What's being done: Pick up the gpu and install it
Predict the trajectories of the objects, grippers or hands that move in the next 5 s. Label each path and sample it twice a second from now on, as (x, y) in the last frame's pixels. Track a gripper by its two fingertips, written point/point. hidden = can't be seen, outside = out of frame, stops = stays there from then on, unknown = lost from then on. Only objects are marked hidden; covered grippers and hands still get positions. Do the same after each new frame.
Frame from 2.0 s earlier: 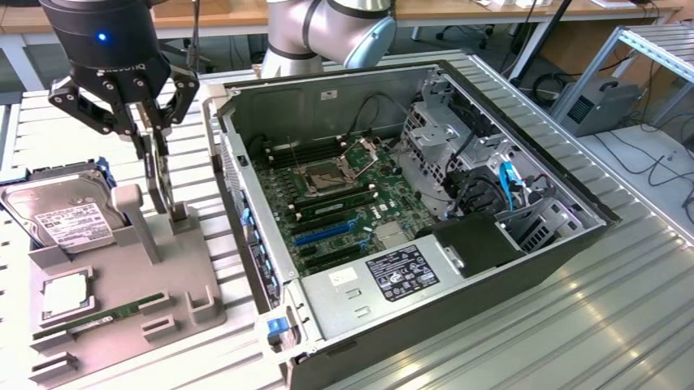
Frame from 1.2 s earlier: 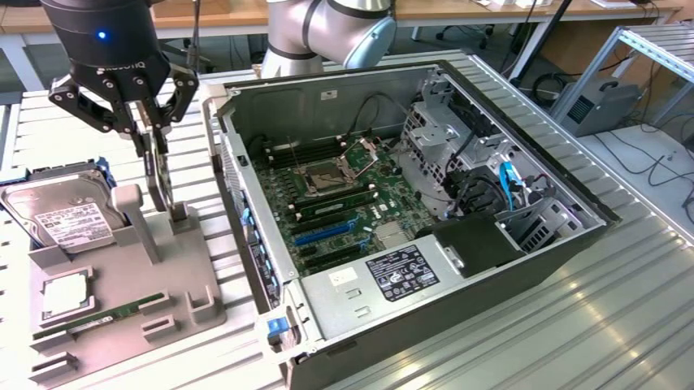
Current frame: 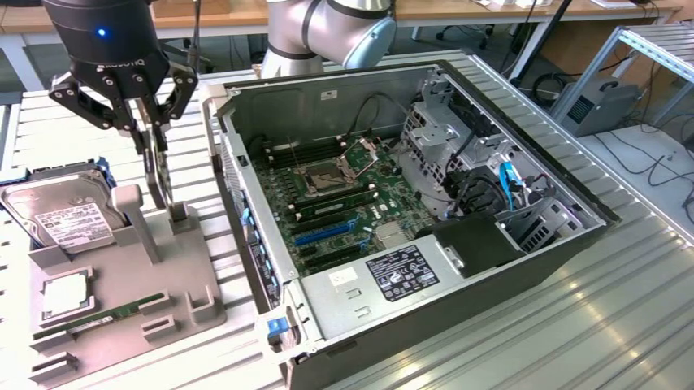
graphics card: (154, 159) (153, 158) (153, 156) (152, 152) (152, 149) (151, 145) (150, 140) (149, 135) stops
gripper: (161, 146)/(145, 149) (161, 145)/(145, 148) (161, 144)/(145, 147) (161, 143)/(145, 146) (160, 142)/(145, 144) (159, 137)/(144, 139) (157, 128)/(142, 130) (157, 125)/(142, 127) stops

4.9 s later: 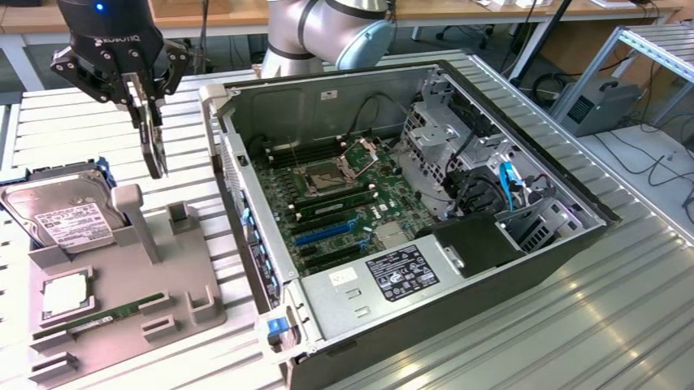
graphics card: (147, 132) (147, 130) (147, 129) (147, 127) (146, 126) (146, 125) (146, 124) (146, 122) stops

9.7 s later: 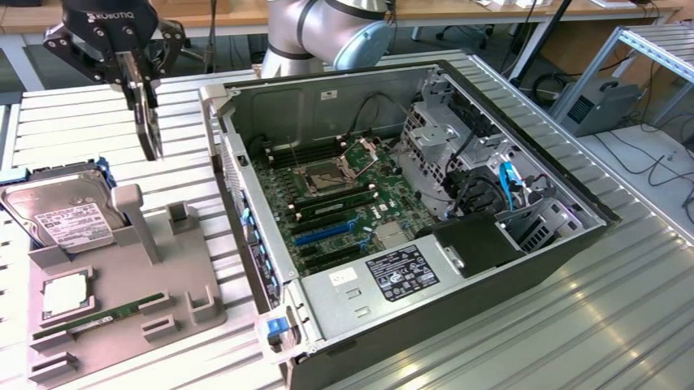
graphics card: (142, 112) (143, 115) (143, 119) (144, 122) (144, 126) (145, 129) (145, 131) (146, 134) (146, 136) (146, 140) (147, 142)
gripper: (152, 104)/(136, 106) (153, 109)/(137, 111) (153, 112)/(138, 114) (154, 115)/(138, 117) (154, 117)/(138, 119) (155, 119)/(139, 122) (155, 121)/(139, 124) (155, 124)/(139, 126) (156, 126)/(140, 129) (157, 129)/(140, 131) (157, 132)/(141, 134)

